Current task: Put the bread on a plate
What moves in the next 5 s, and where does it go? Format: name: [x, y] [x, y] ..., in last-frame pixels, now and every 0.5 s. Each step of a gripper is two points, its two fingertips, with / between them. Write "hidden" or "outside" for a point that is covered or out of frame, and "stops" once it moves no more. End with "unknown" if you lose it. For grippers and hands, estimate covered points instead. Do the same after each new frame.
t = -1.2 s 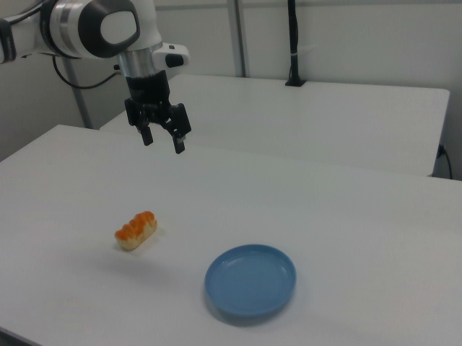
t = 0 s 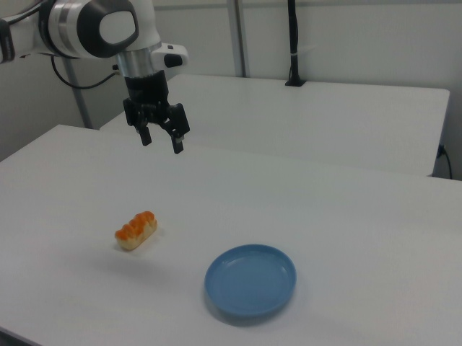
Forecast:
orange-topped bread loaf: [136, 231] [136, 231] [136, 231] [137, 231] [137, 231] [138, 231] [139, 224] [140, 214] [177, 208] [217, 203] [242, 222]
gripper: [177, 151]/[148, 145] [156, 164]/[127, 159] [142, 188]/[115, 182] [149, 213]/[124, 209] [146, 231]/[123, 228] [144, 238]/[125, 236] [138, 239]/[133, 238] [139, 225]/[135, 224] [167, 199]/[163, 198] [218, 205]/[213, 204] [251, 231]/[245, 230]

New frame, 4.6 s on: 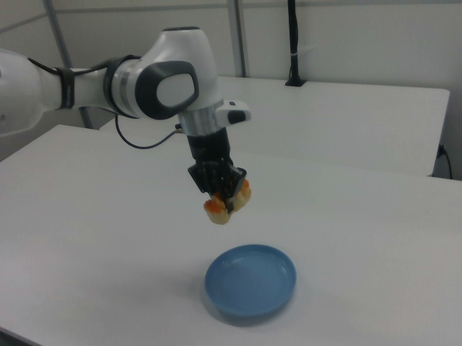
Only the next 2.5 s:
orange-topped bread loaf: [227, 201] [247, 229] [251, 246] [250, 257] [250, 267] [250, 267]
gripper: [228, 210]/[222, 209] [253, 237]/[247, 236] [256, 258]/[240, 255] [262, 256]/[230, 249] [247, 210]/[216, 203] [208, 161]/[177, 158]

